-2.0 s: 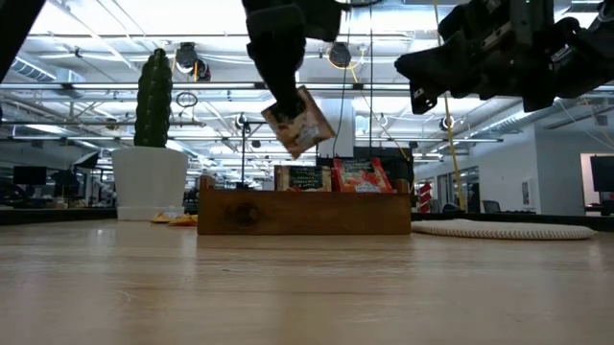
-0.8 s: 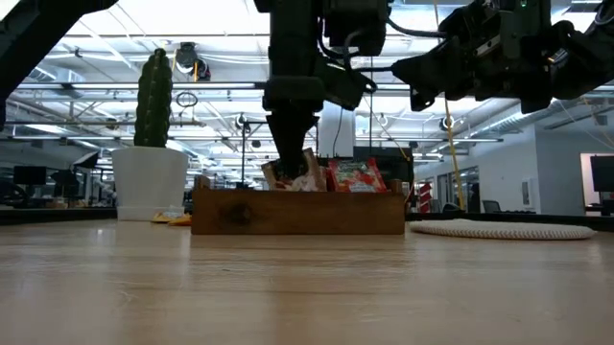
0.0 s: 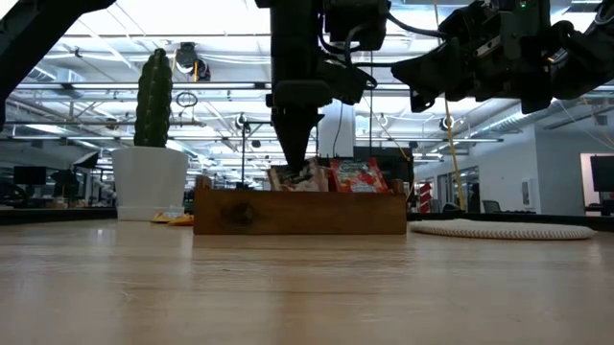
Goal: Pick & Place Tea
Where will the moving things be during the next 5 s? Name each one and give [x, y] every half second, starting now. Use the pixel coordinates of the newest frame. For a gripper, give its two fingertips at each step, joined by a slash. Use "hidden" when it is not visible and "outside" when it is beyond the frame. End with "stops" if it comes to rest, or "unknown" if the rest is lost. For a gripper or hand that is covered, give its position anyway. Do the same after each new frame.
beige tea packet: [296, 188] [296, 191] [296, 191] [293, 192] [299, 192] [305, 192] stops
wooden box: [300, 209] [300, 209] [300, 209] [296, 209] [302, 209] [309, 209] stops
robot's left gripper: [292, 172]/[293, 173] [288, 147]/[294, 154] [295, 152]/[295, 153] [275, 199]/[275, 199] [289, 198]/[289, 198] [304, 166]/[304, 166] [321, 174]/[321, 174] [312, 191]/[312, 191] [321, 188]/[321, 188] [316, 200]/[316, 200] [311, 201]/[311, 201]

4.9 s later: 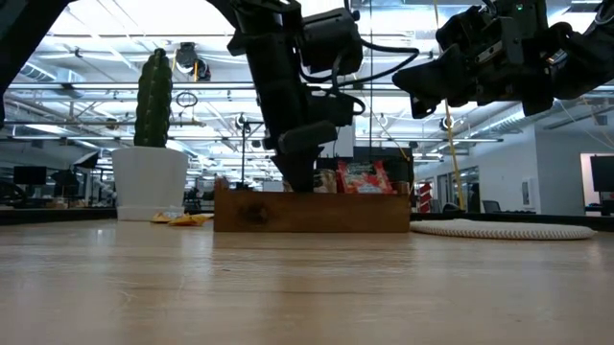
beige tea packet: hidden hidden hidden hidden hidden hidden hidden hidden [383, 149] [357, 124] [354, 122]
robot's left gripper: [312, 202]/[312, 202] [309, 196]/[309, 196] [322, 144]/[322, 144] [315, 81]/[315, 80] [299, 88]/[300, 85] [294, 98]/[295, 95] [291, 104]/[292, 101] [288, 109]/[290, 107] [320, 93]/[324, 89] [355, 99]/[360, 96] [346, 104]/[351, 103]
robot's right gripper: [391, 77]/[390, 77] [391, 77]/[390, 77] [391, 77]/[390, 77] [410, 144]/[411, 146] [444, 199]/[458, 206] [451, 208]/[446, 205] [480, 244]/[472, 242] [473, 236]/[473, 236] [372, 140]/[372, 140] [349, 125]/[349, 125] [351, 127]/[351, 127]

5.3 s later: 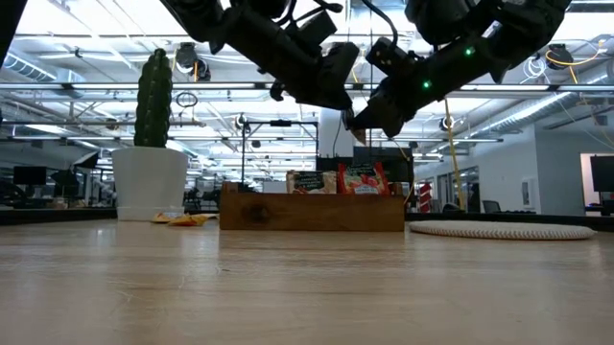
beige tea packet: [354, 121] [353, 120] [352, 120] [350, 119] [345, 120] [331, 130] [317, 140] [309, 160] [305, 188] [310, 188] [311, 185]
robot's left gripper: [349, 104]/[354, 103] [342, 110]/[347, 109] [343, 113]/[357, 108] [346, 112]/[354, 109] [338, 109]/[339, 109] [312, 116]/[312, 116] [287, 97]/[287, 97] [306, 145]/[306, 145] [293, 186]/[293, 186] [308, 182]/[306, 183] [314, 173]/[308, 181]
robot's right gripper: [351, 126]/[351, 126] [350, 124]/[350, 124] [348, 123]/[348, 123] [348, 122]/[348, 122] [348, 125]/[348, 125] [345, 124]/[349, 120] [361, 93]/[370, 93] [368, 104]/[377, 102] [370, 110]/[378, 107] [375, 120]/[383, 117] [375, 119]/[382, 117]

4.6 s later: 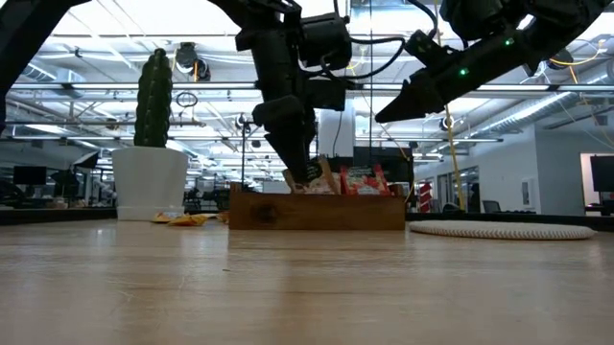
beige tea packet: [312, 186] [311, 185] [311, 183] [314, 182] [319, 181] [322, 179] [322, 179] [314, 178] [309, 176] stops
red tea packet: [366, 189] [367, 189] [367, 189] [370, 189] [372, 189] [371, 189] [371, 189] [370, 188] [378, 186] stops
robot's left gripper: [309, 182]/[306, 183] [311, 167]/[306, 179] [307, 133]/[307, 138] [297, 192]/[297, 192] [305, 218]/[305, 218] [299, 201]/[299, 201] [316, 66]/[316, 66] [304, 62]/[304, 62] [301, 66]/[301, 66] [228, 129]/[231, 132] [188, 195]/[197, 190]
robot's right gripper: [375, 120]/[383, 117] [374, 118]/[382, 116] [375, 119]/[382, 117] [377, 124]/[384, 121] [377, 122]/[383, 120] [392, 152]/[401, 145] [382, 193]/[382, 193] [353, 204]/[353, 204] [365, 201]/[365, 201] [365, 137]/[365, 138] [379, 82]/[379, 89]

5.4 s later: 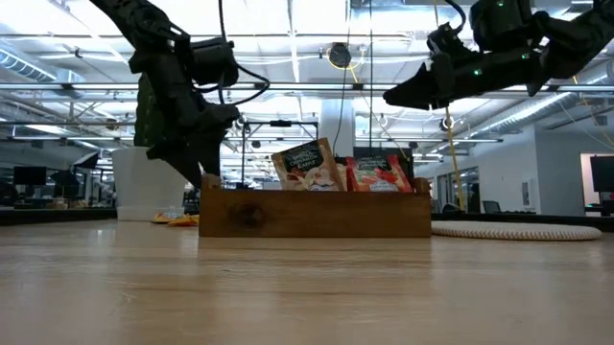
yellow tea packet: [190, 220] [190, 220] [186, 220] [175, 220] [185, 202] [215, 170] [229, 156] [244, 141] [240, 133] [249, 146] [260, 167]
robot's left gripper: [207, 190]/[222, 183] [201, 202]/[215, 203] [200, 223]/[216, 229] [180, 218]/[196, 226] [191, 218]/[192, 218] [252, 114]/[252, 114] [256, 121]/[256, 121] [247, 111]/[247, 111] [234, 90]/[234, 90] [249, 105]/[249, 105] [257, 136]/[257, 136]

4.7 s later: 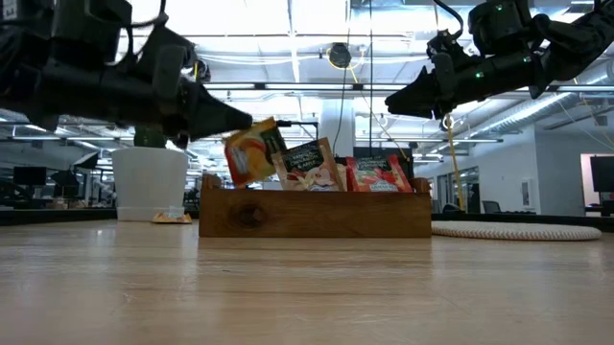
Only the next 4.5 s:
beige tea packet: [308, 175] [309, 175] [313, 175] [318, 175] stops
yellow tea packet: [257, 152] [262, 177] [262, 183] [263, 189] [263, 193] [263, 193] [263, 194] [263, 195] [265, 179] [259, 179]
wooden box: [315, 211] [316, 211] [320, 211] [324, 211] stops
robot's left gripper: [254, 117]/[254, 117] [256, 147]/[256, 147] [251, 153]/[257, 146] [251, 129]/[258, 117] [270, 113]/[271, 104] [267, 165]/[268, 159] [268, 171]/[268, 169] [268, 169]/[268, 169] [272, 140]/[272, 140] [254, 145]/[254, 145]

